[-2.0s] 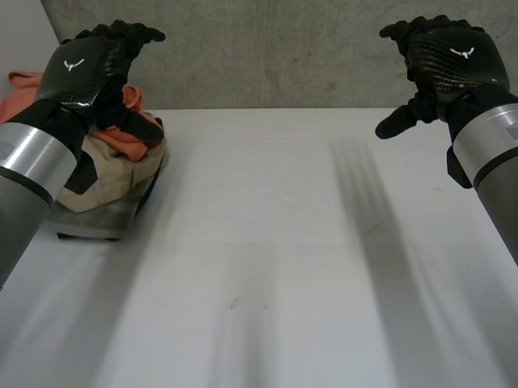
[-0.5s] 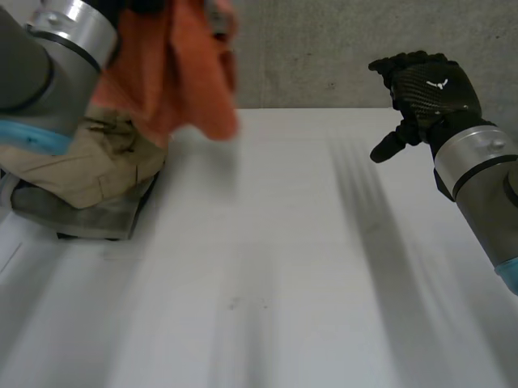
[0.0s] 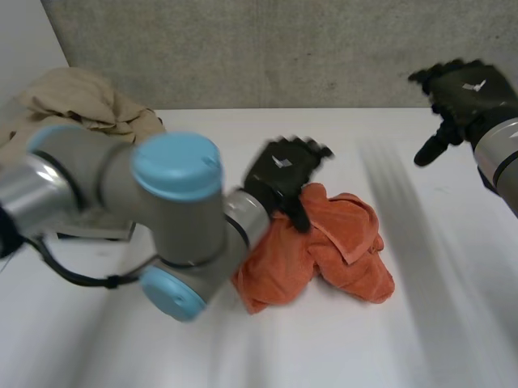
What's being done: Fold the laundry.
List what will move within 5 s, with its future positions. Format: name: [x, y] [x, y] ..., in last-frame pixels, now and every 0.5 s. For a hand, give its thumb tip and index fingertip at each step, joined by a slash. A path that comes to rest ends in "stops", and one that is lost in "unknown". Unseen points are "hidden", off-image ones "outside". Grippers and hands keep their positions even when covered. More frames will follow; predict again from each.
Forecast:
orange towel: [304, 247] [304, 247] [322, 219] [357, 211] [381, 206] [389, 211] [406, 208] [394, 207] [348, 194] [335, 67] [309, 182]
left robot hand: [304, 230]/[331, 154] [212, 252]/[228, 179] [226, 273]/[241, 203] [228, 271]/[244, 197] [221, 288]/[240, 207] [217, 331]/[250, 260] [236, 288]/[259, 237] [223, 200]/[230, 183] [170, 140]/[176, 125] outside [152, 264]/[170, 241]
right robot hand: [417, 162]/[409, 78] [344, 262]/[324, 202] [350, 115]/[338, 93] [412, 69]/[401, 48] [453, 44]/[442, 24] [482, 61]/[478, 44] outside outside [516, 139]/[516, 123] outside [460, 238]/[439, 213]

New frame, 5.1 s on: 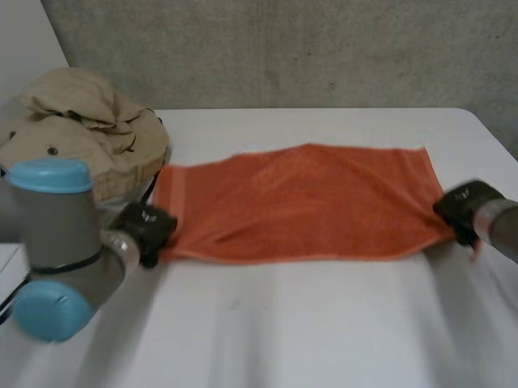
orange towel: [303, 205] [317, 231] [315, 219] [314, 220] [314, 221] [314, 225] [314, 228] [294, 228] [274, 229] [265, 229] [264, 230]
left robot hand: [152, 264]/[170, 241] [160, 222]/[175, 200] [168, 200]/[188, 153] [167, 210]/[190, 141] [178, 217]/[203, 148] [188, 210]/[215, 138] [199, 204]/[228, 129] [201, 201]/[226, 125] [204, 198]/[224, 122] [216, 223]/[232, 151] [241, 250]/[261, 181]
right robot hand: [460, 238]/[439, 213] [467, 207]/[451, 183] [455, 184]/[439, 143] [477, 213]/[461, 169] [449, 234]/[434, 205] [386, 226]/[361, 177] [322, 217]/[289, 148] [303, 215]/[276, 143] [284, 213]/[263, 137] [291, 225]/[271, 154] [308, 248]/[290, 184]

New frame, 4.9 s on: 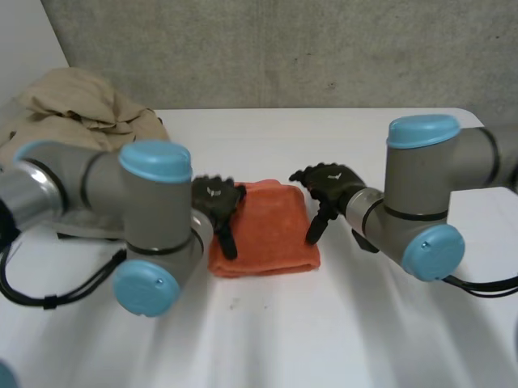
orange towel: [264, 230] [262, 230] [311, 202] [415, 159] [463, 155] stops
khaki shorts: [86, 140] [86, 140] [86, 140] [86, 140] [86, 140] [86, 140] [148, 165] [227, 197] [240, 233] [247, 231] [193, 137]
left robot hand: [231, 258]/[244, 191] [277, 217]/[327, 142] [293, 201]/[354, 120] [308, 191]/[373, 104] [251, 173]/[303, 89] [90, 120]/[104, 43] [147, 124]/[156, 72] [259, 142]/[271, 120] [200, 196]/[218, 116] [142, 244]/[151, 217] [228, 37]/[235, 16]
right robot hand: [310, 242]/[290, 179] [303, 272]/[290, 206] [349, 219]/[341, 184] [452, 159]/[460, 125] [474, 185]/[483, 127] [429, 230]/[402, 163] [420, 229]/[391, 157] [421, 218]/[397, 141] [393, 230]/[361, 153] [352, 268]/[314, 196] [376, 246]/[341, 169]

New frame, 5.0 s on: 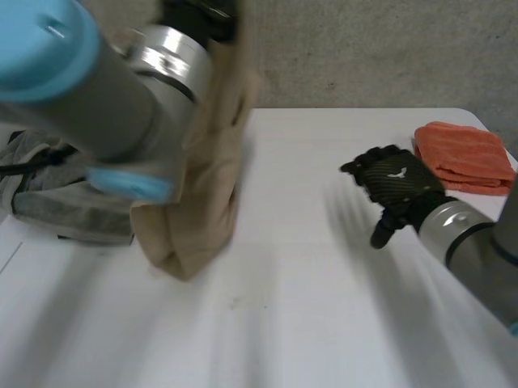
khaki shorts: [193, 137] [245, 197] [288, 243] [285, 233] [265, 202] [253, 210] [242, 207] [243, 196] [271, 117] [288, 169] [292, 200]
left robot hand: [228, 37]/[235, 16] [231, 177]/[252, 126] [227, 286]/[257, 220] [205, 244]/[220, 213] [212, 121]/[220, 90] [210, 189]/[221, 118] [239, 286]/[251, 218] [254, 232]/[257, 189] outside [228, 89]/[237, 18] [210, 123]/[217, 57]
right robot hand: [376, 246]/[341, 169] [406, 254]/[361, 186] [422, 259]/[372, 204] [381, 248]/[354, 224] [348, 239]/[339, 218] [329, 226]/[322, 206] [321, 224]/[315, 203] [322, 205]/[316, 184] outside [352, 115]/[348, 91] [371, 145]/[350, 80]

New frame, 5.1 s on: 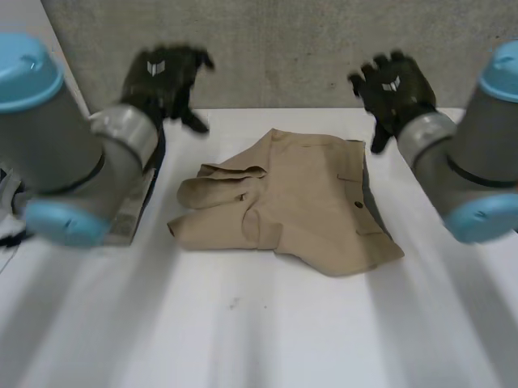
khaki shorts: [293, 204] [291, 204] [290, 205] [290, 213] [290, 219] [293, 215] [296, 210] [316, 188] [305, 187] [294, 220] [292, 234]
left robot hand: [206, 131]/[212, 66] [206, 161]/[214, 117] [206, 191]/[214, 165] [199, 225]/[209, 197] [196, 249]/[208, 220] [209, 235]/[222, 211] [223, 221]/[236, 202] [172, 144]/[180, 122] [186, 148]/[198, 127] [172, 264]/[194, 233] [180, 292]/[206, 254]
right robot hand: [376, 152]/[350, 78] [387, 196]/[367, 149] [396, 235]/[379, 209] [396, 258]/[372, 221] [393, 273]/[365, 229] [386, 259]/[361, 224] [379, 246]/[358, 220] [436, 120]/[410, 90] [398, 139]/[377, 113] [401, 229]/[373, 203] [395, 258]/[368, 229]

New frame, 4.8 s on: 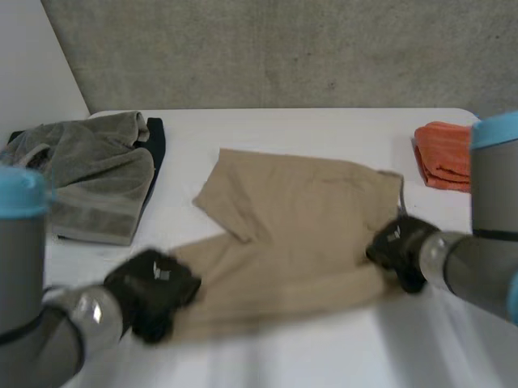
khaki shorts: [288, 239] [298, 225] [305, 219] [308, 221] [322, 224] [307, 229] [291, 232] [290, 233] [288, 234] [285, 222] [291, 182]
left robot hand: [163, 333]/[192, 297] [205, 229]/[227, 189] [231, 168]/[251, 109] [232, 186]/[256, 106] [229, 203]/[253, 122] [212, 183]/[230, 99] [262, 195]/[280, 114] [259, 259]/[270, 190] [288, 204]/[335, 124] [307, 202]/[371, 117] [304, 183]/[367, 95]
right robot hand: [402, 283]/[372, 257] [383, 220]/[363, 187] [387, 196]/[370, 147] [404, 246]/[383, 184] [430, 240]/[411, 201] [352, 231]/[310, 185] [330, 226]/[306, 158] [348, 254]/[325, 191] [331, 294]/[298, 219] [313, 263]/[286, 198] [321, 188]/[307, 145]

